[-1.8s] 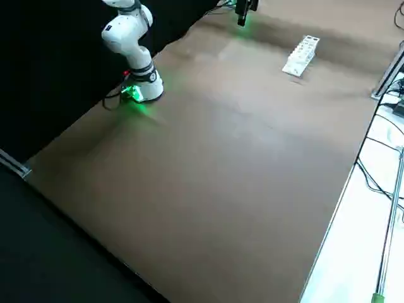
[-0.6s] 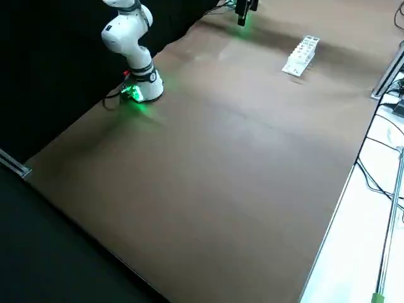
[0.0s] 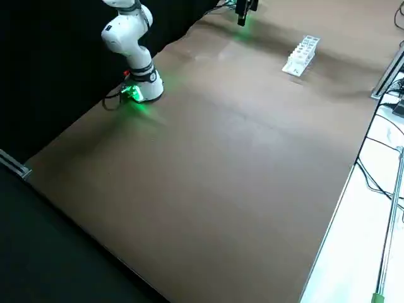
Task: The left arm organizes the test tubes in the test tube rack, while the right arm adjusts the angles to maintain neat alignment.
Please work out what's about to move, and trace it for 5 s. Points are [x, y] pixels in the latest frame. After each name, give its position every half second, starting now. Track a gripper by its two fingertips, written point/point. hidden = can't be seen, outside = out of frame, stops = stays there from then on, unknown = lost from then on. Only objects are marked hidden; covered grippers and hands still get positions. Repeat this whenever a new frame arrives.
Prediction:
right gripper: outside outside [312, 23]/[314, 17] [308, 29]/[311, 22] [303, 36]/[306, 30] [304, 38]/[306, 32] [304, 40]/[307, 34] [303, 41]/[306, 35] stops

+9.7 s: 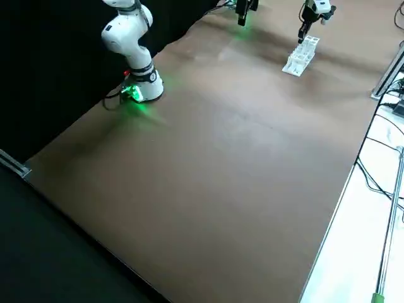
clear test tube: [300, 47] [300, 47] [299, 47] [299, 47] [300, 46] [300, 46] [300, 44] [301, 42] [301, 40] [302, 36] [303, 31]
right gripper: [300, 43]/[301, 41] [300, 43]/[301, 41] [299, 43]/[301, 41] [299, 43]/[301, 41] [300, 43]/[301, 41] [300, 42]/[302, 40] [301, 41]/[302, 39] [301, 39]/[302, 37] [302, 37]/[303, 35] [303, 33]/[304, 31] [304, 28]/[305, 26]

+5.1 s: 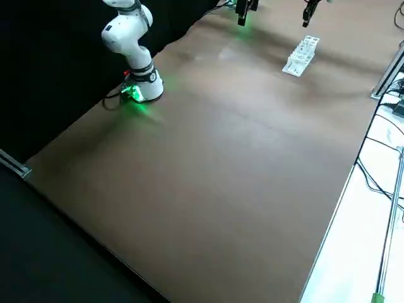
clear test tube: [304, 30] [305, 27] [307, 25] [308, 25] [309, 26] [308, 28] [308, 30] [309, 30] stops
right gripper: [304, 27]/[306, 25] [306, 24]/[307, 22] [308, 22]/[309, 20] [309, 22]/[310, 20] [309, 23]/[311, 21] [309, 25]/[310, 23] [309, 26]/[310, 24] [309, 26]/[311, 24] stops

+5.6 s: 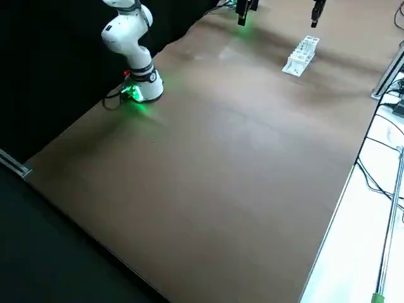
clear test tube: [312, 30] [312, 31] [312, 32] [312, 33] [312, 35] [313, 36] stops
left gripper: [241, 25]/[253, 10] [242, 25]/[253, 10] [242, 25]/[253, 10] [242, 25]/[253, 10] [242, 25]/[253, 10] [242, 25]/[253, 10] [242, 25]/[253, 10] [251, 21]/[260, 9] [260, 17]/[267, 7] [270, 13]/[274, 6] [283, 11]/[284, 5]

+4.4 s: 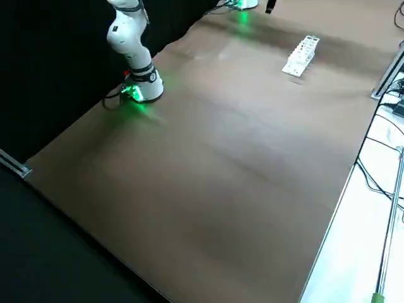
left gripper: [268, 13]/[272, 6] [281, 12]/[282, 5] [294, 10]/[292, 5] [302, 13]/[298, 8] [309, 17]/[304, 12] [315, 21]/[309, 17] [315, 27]/[311, 23] [316, 33]/[312, 29] [315, 35]/[312, 32] [315, 37]/[313, 34] [316, 38]/[313, 35]

